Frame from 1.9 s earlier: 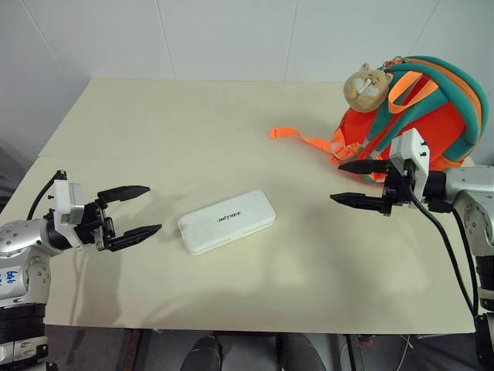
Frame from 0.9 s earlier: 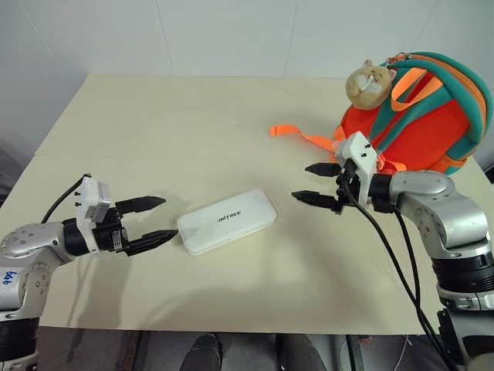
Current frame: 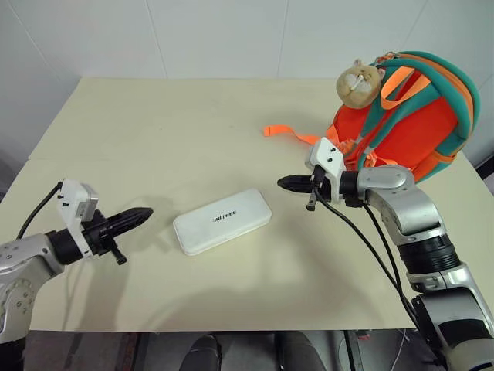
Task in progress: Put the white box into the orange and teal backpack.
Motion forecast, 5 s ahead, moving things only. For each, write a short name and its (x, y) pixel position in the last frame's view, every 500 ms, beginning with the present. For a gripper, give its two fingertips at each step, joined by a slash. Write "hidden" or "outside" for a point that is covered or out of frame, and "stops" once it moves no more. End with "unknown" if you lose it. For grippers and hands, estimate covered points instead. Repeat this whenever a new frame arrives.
white box: (226, 222) (222, 223) (218, 225) (215, 226) (213, 227) (212, 227) (209, 227) (207, 227) (210, 226) (219, 226) (226, 225)
left gripper: (152, 209)/(153, 212) (166, 214)/(167, 216) (180, 219)/(180, 221) (192, 221)/(193, 223) (186, 224)/(187, 226) (180, 226)/(180, 228) (160, 238)/(161, 240) (154, 241)/(155, 243) (161, 234)/(161, 237) (171, 228)/(171, 231) (179, 224)/(179, 226)
right gripper: (278, 182)/(278, 184) (273, 194)/(273, 196) (267, 205)/(267, 208) (262, 216)/(262, 218) (261, 217)/(261, 219) (260, 218)/(260, 220) (259, 219)/(259, 221) (256, 220)/(256, 222) (259, 223)/(259, 225) (267, 230)/(267, 232) (274, 233)/(274, 236)

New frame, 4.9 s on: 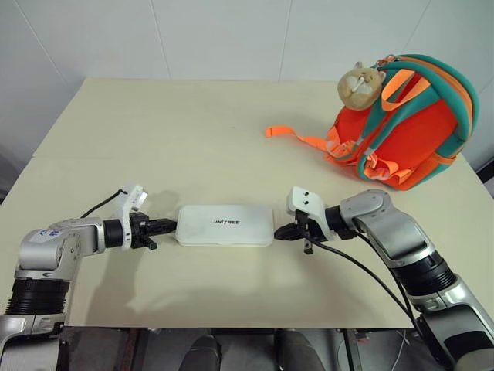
white box: (225, 226) (230, 225) (232, 224) (232, 224) (232, 224) (232, 224) (232, 224) (232, 224) (231, 228) (233, 235) (236, 241)
left gripper: (178, 224)/(178, 226) (182, 224)/(182, 226) (185, 225)/(185, 228) (173, 224)/(173, 226) (156, 192)/(155, 194) (160, 185)/(156, 193) (181, 192)/(177, 205) (195, 191)/(190, 207) (201, 198)/(196, 215) (207, 207)/(202, 224) (216, 219)/(211, 233)
right gripper: (273, 234)/(273, 237) (278, 226)/(278, 235) (281, 224)/(281, 235) (283, 225)/(283, 231) (286, 223)/(286, 225) (288, 223)/(288, 226) (286, 225)/(286, 227) (281, 228)/(281, 230) (279, 229)/(279, 231) (280, 227)/(280, 229) (280, 224)/(280, 226)

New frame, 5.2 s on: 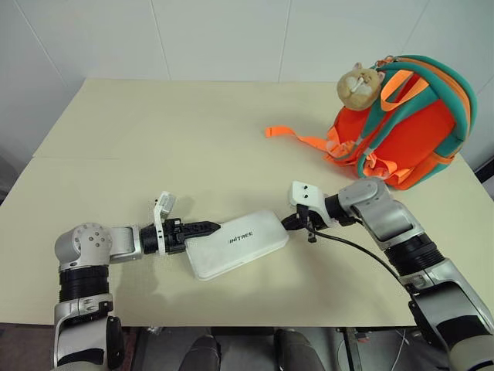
white box: (237, 244) (234, 228) (219, 194) (191, 173) (189, 170) (199, 173) (197, 183) (195, 197) (194, 204) stops
orange and teal backpack: (405, 121) (405, 121) (405, 121) (405, 121) (405, 121) (405, 121) (400, 117) (392, 114) (387, 113) (381, 113) (375, 109)
left gripper: (221, 226)/(215, 237) (216, 210)/(212, 220) (199, 177)/(196, 187) (170, 158)/(168, 168) (169, 156)/(167, 166) (178, 157)/(176, 167) (176, 163)/(174, 173) (177, 172)/(175, 181) (177, 179)/(174, 187) stops
right gripper: (279, 223)/(279, 226) (281, 221)/(281, 224) (278, 220)/(278, 222) (296, 184)/(294, 192) (350, 164)/(335, 183) (368, 153)/(347, 169) (363, 149)/(342, 162) (356, 141)/(334, 152) (367, 134)/(343, 142) (338, 124)/(316, 127) (332, 114)/(310, 114)

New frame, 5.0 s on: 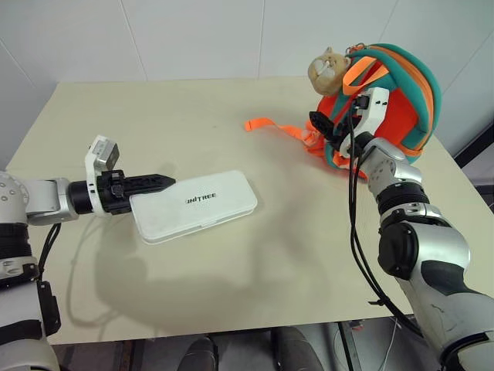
white box: (194, 206) (195, 206) (195, 202) (170, 195) (159, 186) (168, 178) (168, 172) (158, 163) (169, 178) (202, 182) (255, 178)
orange and teal backpack: (375, 109) (375, 108) (358, 110) (338, 119) (326, 149) (307, 191) (307, 198) (305, 191) (305, 189) stops
left gripper: (176, 181)/(174, 189) (178, 181)/(175, 189) (177, 176)/(174, 185) (150, 168)/(149, 176) (139, 160)/(138, 169) (149, 152)/(147, 160) (147, 147)/(145, 150) (132, 146)/(128, 135) (143, 167)/(141, 148) (184, 168)/(184, 149) (234, 160)/(234, 143)
right gripper: (332, 114)/(310, 114) (330, 109)/(320, 110) (297, 113)/(293, 114) (294, 149)/(291, 151) (305, 176)/(302, 179) (299, 250)/(297, 253) (295, 262)/(294, 265) (292, 250)/(290, 253) (289, 245)/(288, 248) (288, 245)/(286, 248) (283, 244)/(281, 247)

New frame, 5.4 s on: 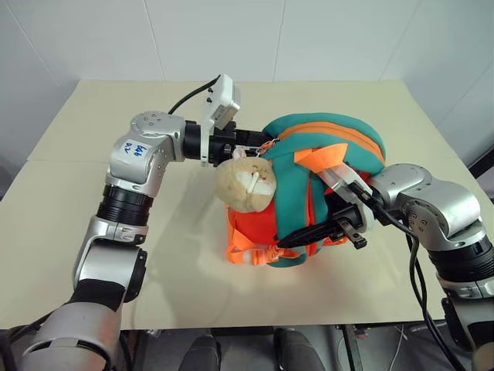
orange and teal backpack: (307, 186) (313, 187) (310, 186) (308, 186) (302, 182) (303, 182) (310, 178) (312, 178) (308, 177) (297, 174) (298, 174)
left gripper: (275, 154)/(274, 138) (287, 157)/(288, 141) (283, 160)/(284, 144) (282, 159)/(284, 142) (264, 160)/(266, 143) (262, 167)/(263, 151) (278, 170)/(281, 155) (289, 170)/(292, 154) (275, 164)/(277, 141) (249, 162)/(252, 135) (251, 164)/(254, 135)
right gripper: (279, 243)/(277, 246) (276, 240)/(274, 243) (274, 240)/(272, 243) (271, 236)/(270, 239) (270, 236)/(268, 239) (269, 235)/(268, 238) (271, 228)/(270, 231) (272, 226)/(271, 230) (269, 230)/(267, 233) stops

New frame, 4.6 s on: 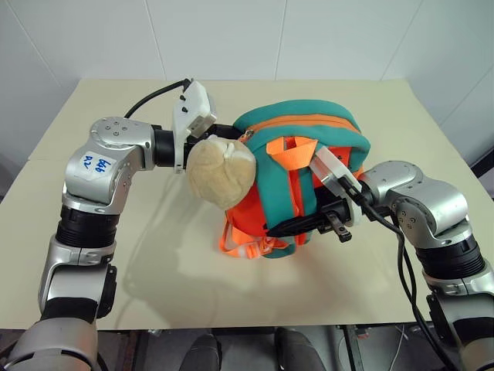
left gripper: (244, 162)/(246, 134) (253, 165)/(255, 135) (225, 173)/(234, 145) (202, 156)/(200, 124) (200, 140)/(195, 123) (216, 144)/(216, 141) (240, 155)/(240, 152) (264, 167)/(265, 164) (254, 157)/(254, 154) (231, 137)/(231, 134) (224, 128)/(224, 124)

